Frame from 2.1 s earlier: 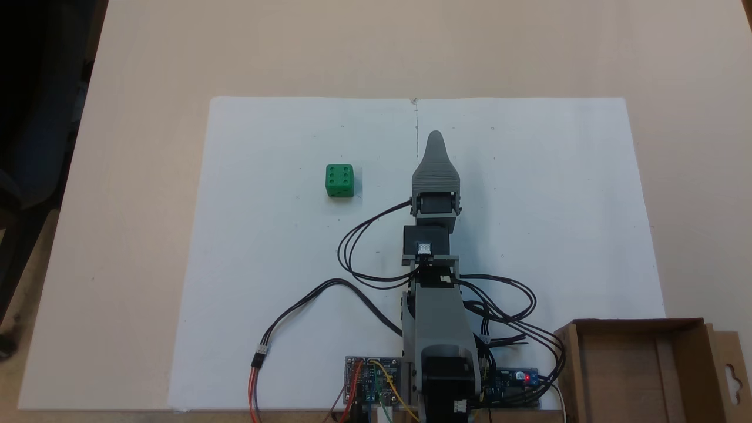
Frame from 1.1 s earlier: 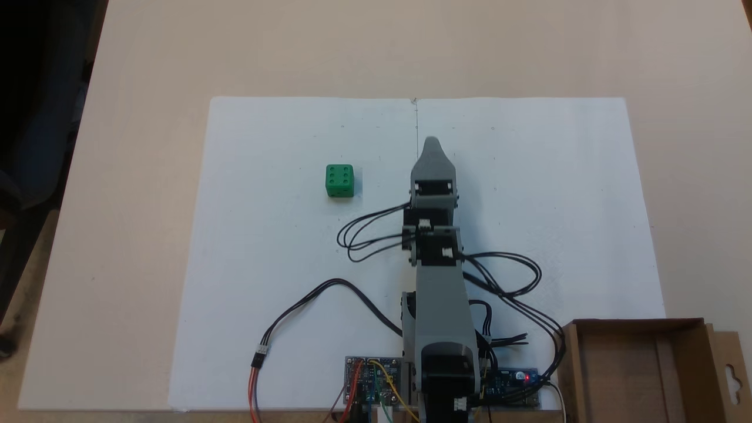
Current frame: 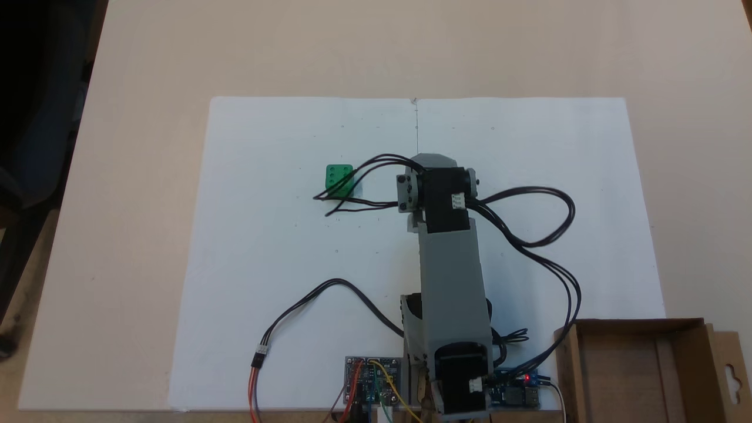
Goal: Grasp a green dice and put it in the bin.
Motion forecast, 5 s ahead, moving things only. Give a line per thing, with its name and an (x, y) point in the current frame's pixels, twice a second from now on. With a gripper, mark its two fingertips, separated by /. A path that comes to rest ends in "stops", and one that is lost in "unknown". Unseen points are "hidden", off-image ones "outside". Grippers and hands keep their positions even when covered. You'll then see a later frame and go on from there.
gripper: (411, 141)/(418, 187) (349, 133)/(379, 169) (284, 129)/(327, 150) (280, 137)/(323, 155) (281, 138)/(324, 157) (279, 141)/(322, 159) (277, 144)/(318, 160) (280, 139)/(320, 155) (285, 149)/(323, 165) (289, 150)/(326, 167) (288, 156)/(325, 172)

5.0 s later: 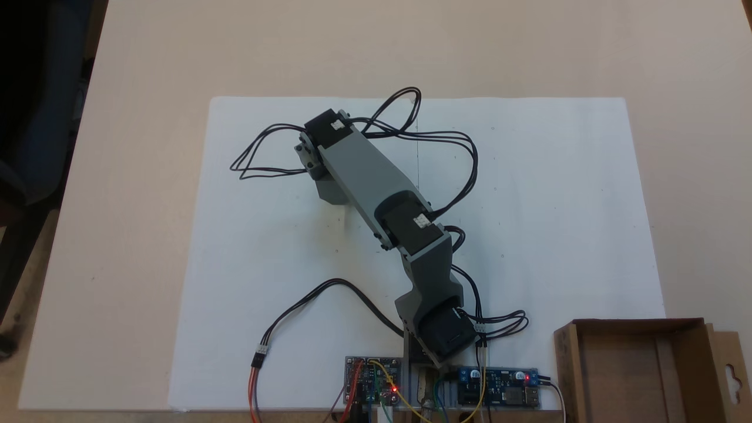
gripper: (288, 156)/(325, 172) (291, 156)/(326, 172) (294, 164)/(329, 179) (311, 173)/(328, 180) (309, 171)/(326, 179) (304, 113)/(323, 124) (320, 93)/(339, 106) (538, 85)/(529, 107) (711, 270)/(680, 267) (701, 375)/(675, 358) (691, 378)/(666, 361)

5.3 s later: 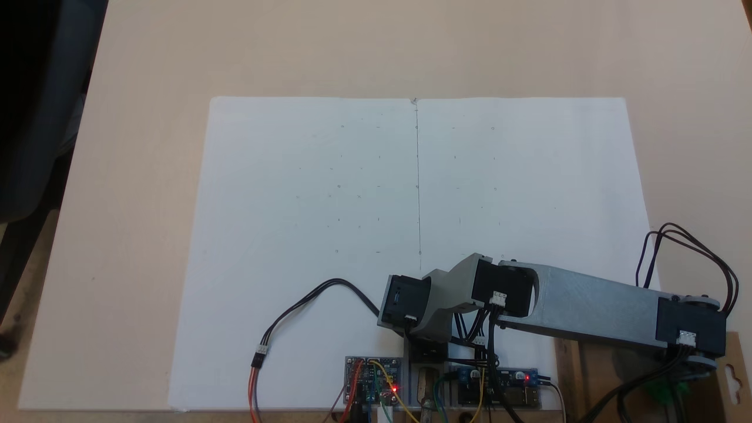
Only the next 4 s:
green dice: (667, 389) (650, 396) (632, 404) (618, 410) stops
gripper: (720, 393)/(672, 362) (732, 377)/(681, 349) (688, 165)/(640, 187) (465, 17)/(460, 68) (384, 15)/(392, 64) (424, 81)/(425, 125) (430, 106)/(426, 144) (433, 137)/(425, 169) (443, 141)/(433, 165)

